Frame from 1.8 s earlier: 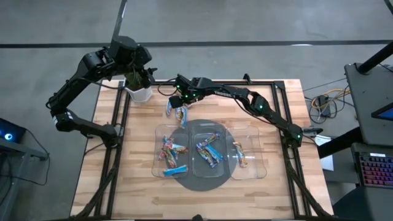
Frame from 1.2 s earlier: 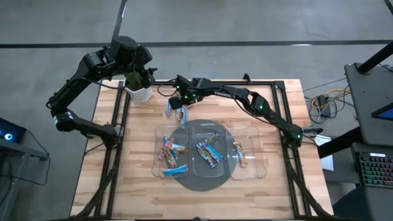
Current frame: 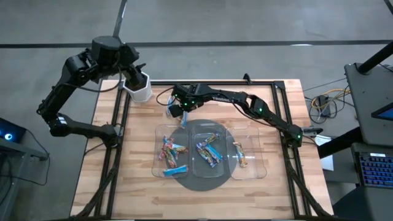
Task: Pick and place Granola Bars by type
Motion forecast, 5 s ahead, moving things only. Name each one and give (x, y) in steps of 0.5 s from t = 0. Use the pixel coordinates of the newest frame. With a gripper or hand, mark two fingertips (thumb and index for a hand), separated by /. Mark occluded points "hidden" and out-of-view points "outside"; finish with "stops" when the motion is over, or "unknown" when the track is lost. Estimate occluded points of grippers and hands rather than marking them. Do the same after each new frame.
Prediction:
blue and tan granola bar: (184, 117) (184, 117) (184, 117) (184, 117) (184, 117) (184, 117) hidden hidden hidden (189, 106) (202, 112)
robot's right gripper: (178, 113)/(184, 110) (178, 113)/(185, 110) (181, 114)/(187, 111) (184, 116)/(190, 112) (184, 116)/(191, 113) (187, 117)/(193, 113) (187, 117)/(192, 112) (189, 115)/(189, 114) (189, 109)/(189, 109) (186, 104)/(186, 104) (200, 100)/(200, 100)

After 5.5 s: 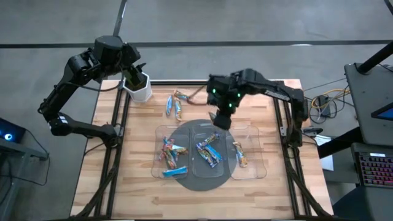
blue and tan granola bar: (214, 119) hidden (249, 153) stops
human hand: outside outside outside outside outside (161, 206)/(136, 209) (168, 204)/(146, 204) (174, 203)/(156, 198) stops
robot's left gripper: (139, 53)/(145, 63) (139, 54)/(145, 63) (143, 56)/(148, 65) (153, 57)/(157, 67) (173, 67)/(174, 76) (179, 75)/(178, 84) (184, 87)/(183, 94) (188, 93)/(186, 99) (189, 94)/(187, 101) stops
robot's right gripper: (218, 120)/(218, 120) (236, 144)/(236, 144) (252, 153)/(253, 152) (241, 144)/(245, 139) (233, 123)/(237, 118) (233, 119)/(239, 114) (231, 120)/(237, 116) (231, 121)/(236, 116) (236, 122)/(240, 117) (253, 112)/(253, 112) (254, 111)/(254, 111)

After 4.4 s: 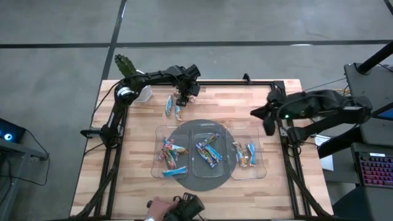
blue and tan granola bar: (184, 96) (183, 96) (183, 96) (194, 94) (214, 90) (227, 110) (234, 124) (236, 135) (238, 145) stops
robot's left gripper: (190, 94)/(188, 100) (190, 95)/(188, 102) (188, 99)/(187, 102) (191, 88)/(191, 90) (220, 85)/(220, 88) (231, 108)/(230, 111) (241, 123)/(240, 126) (245, 127)/(245, 129) (249, 129)/(247, 134) (249, 126)/(247, 131) (224, 116)/(224, 116)
robot's right gripper: (250, 113)/(250, 113) (254, 111)/(254, 111) (254, 111)/(254, 111) (256, 111)/(256, 110) (261, 108)/(261, 108) (281, 102)/(281, 102) (280, 102)/(280, 102) (280, 103)/(280, 103) (280, 102)/(280, 102) (279, 101)/(279, 101) (276, 103)/(276, 103)

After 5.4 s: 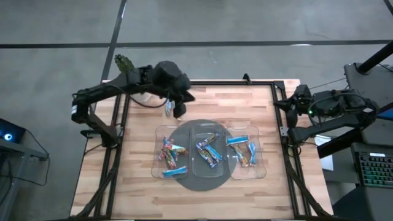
blue and tan granola bar: (169, 106) (169, 106) (169, 106) (169, 106) (169, 106) (169, 106) (169, 106) (169, 106) (169, 106) (168, 106) (179, 95)
robot's left gripper: (195, 99)/(195, 99) (173, 95)/(173, 95) (164, 101)/(164, 101) (165, 99)/(165, 99) (165, 97)/(167, 99) (166, 99)/(171, 102) (168, 99)/(175, 104) (165, 102)/(173, 106) (164, 106)/(172, 110) (167, 109)/(171, 111) (168, 105)/(169, 106)
robot's right gripper: (273, 103)/(273, 103) (269, 105)/(269, 105) (265, 105)/(265, 105) (265, 102)/(265, 102) (261, 104)/(261, 104) stops

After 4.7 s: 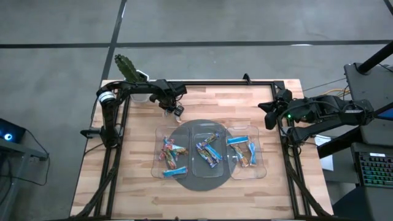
blue and tan granola bar: (168, 106) (187, 87) (205, 74) (217, 83) (230, 93) (231, 100) (230, 102) (230, 103) (233, 103) (242, 116) (246, 137)
robot's left gripper: (168, 110)/(169, 110) (175, 96)/(176, 97) (207, 77)/(207, 78) (226, 92)/(225, 93) (232, 96)/(232, 98) (233, 105)/(233, 105) (233, 107)/(232, 108) (233, 108)/(232, 109) (233, 107)/(232, 109) (229, 101)/(226, 107) (222, 101)/(221, 107)
robot's right gripper: (259, 105)/(259, 105) (258, 105)/(258, 105) (255, 102)/(255, 102) (251, 97)/(254, 94) (247, 95)/(251, 88) (238, 99)/(241, 91) (229, 102)/(232, 92) (228, 99)/(230, 93) (232, 97)/(232, 96) (242, 103)/(243, 103) (243, 134)/(243, 133)

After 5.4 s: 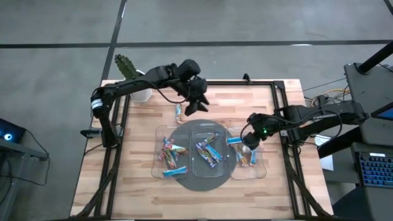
blue and tan granola bar: (246, 153) (246, 163) stops
blue and tan granola bar: (179, 113) (179, 113) (179, 113) (178, 113) (178, 113) (178, 114) (179, 114) (190, 97) (212, 78) (224, 99) (235, 120)
robot's left gripper: (209, 104)/(208, 110) (183, 103)/(183, 109) (174, 103)/(179, 106) (175, 104)/(180, 105) (176, 105)/(181, 106) (178, 109)/(183, 109) (182, 110)/(183, 110) (193, 89)/(194, 90) (219, 70)/(219, 71) (232, 97)/(231, 98) (243, 118)/(243, 119)
robot's right gripper: (245, 142)/(248, 139) (237, 137)/(242, 134) (237, 134)/(241, 130) (237, 132)/(241, 128) (237, 132)/(241, 128) (237, 131)/(241, 127) (237, 131)/(241, 127) (235, 127)/(239, 124) (236, 117)/(239, 114) (254, 106)/(254, 105) (254, 106)/(254, 106)

